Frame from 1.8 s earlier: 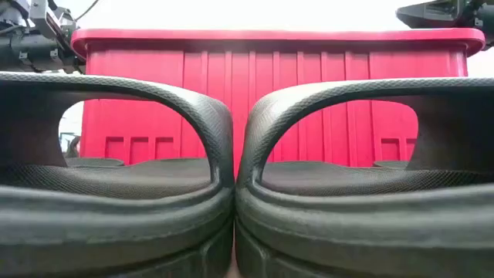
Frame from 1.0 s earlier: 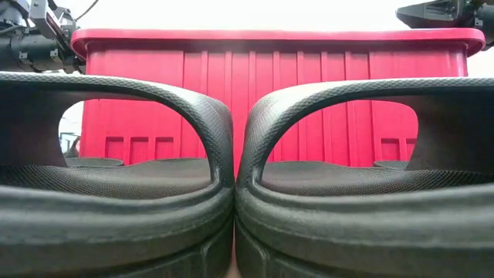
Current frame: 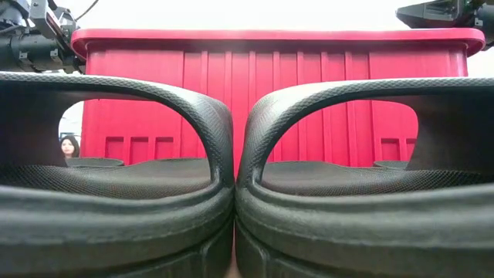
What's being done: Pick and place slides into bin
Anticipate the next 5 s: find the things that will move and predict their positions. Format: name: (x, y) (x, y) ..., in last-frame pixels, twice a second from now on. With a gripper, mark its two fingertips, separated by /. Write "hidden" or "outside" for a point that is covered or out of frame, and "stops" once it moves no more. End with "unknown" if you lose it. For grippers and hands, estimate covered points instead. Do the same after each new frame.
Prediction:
right gripper: (397, 11)/(397, 16) (397, 10)/(397, 16) (397, 9)/(397, 15) (397, 0)/(400, 2) outside outside outside outside outside outside outside

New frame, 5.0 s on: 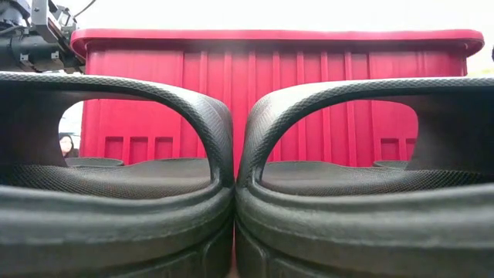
pale yellow slide: (485, 83) (486, 74) (488, 68) (488, 50) (485, 27) hidden hidden hidden hidden hidden hidden
right gripper: outside outside outside outside outside outside outside outside outside (345, 35)/(356, 38) (334, 73)/(347, 76)

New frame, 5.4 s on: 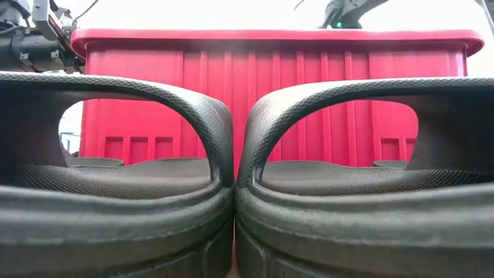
right gripper: (328, 97)/(341, 99) (324, 122)/(337, 125) (320, 143)/(334, 145) (318, 145)/(337, 147) (317, 146)/(339, 149) (309, 134)/(337, 137) (299, 119)/(333, 121) (300, 128)/(334, 130) (301, 142)/(336, 144) (303, 149)/(338, 151) (303, 139)/(337, 141)

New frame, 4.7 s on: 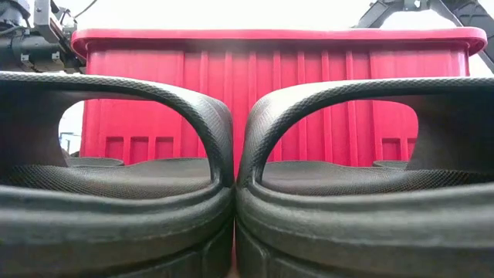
right gripper: (305, 151)/(340, 153) (301, 131)/(336, 134) outside outside outside outside outside outside outside outside outside

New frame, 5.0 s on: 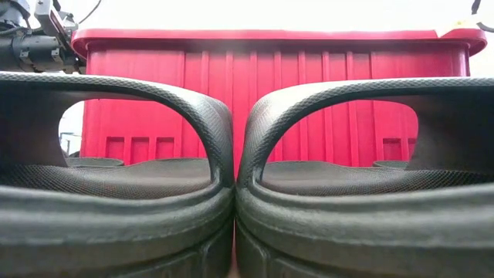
right gripper: outside outside outside outside outside outside (316, 27)/(329, 29) (313, 77)/(326, 80) (300, 114)/(314, 116) (297, 142)/(310, 144) (297, 155)/(312, 158)

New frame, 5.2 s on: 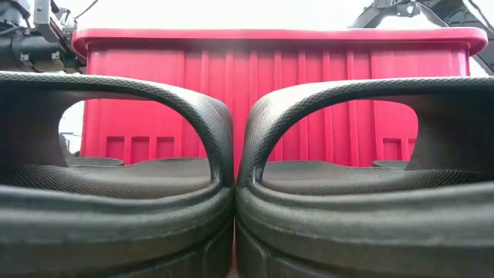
red plastic bin: (276, 139) (278, 138) (283, 135) (283, 135) (283, 135) (283, 135) (283, 135) (283, 135) (283, 135) (284, 136) (296, 137)
left gripper: (116, 63)/(116, 57) (116, 64)/(116, 58) (117, 66)/(117, 59) (117, 66)/(117, 59) (117, 66)/(117, 59) (117, 66)/(117, 59) (117, 66)/(117, 59) (117, 66)/(117, 59) (117, 66)/(117, 59) (118, 66)/(118, 59) (125, 69)/(125, 63)
right gripper: (297, 158)/(313, 161) (302, 161)/(318, 163) (304, 160)/(325, 162) (301, 154)/(329, 157) (301, 139)/(332, 141) (300, 133)/(331, 136) (297, 112)/(328, 114) (305, 131)/(336, 134) (313, 139)/(343, 141) (313, 139)/(343, 141) (316, 131)/(347, 134)

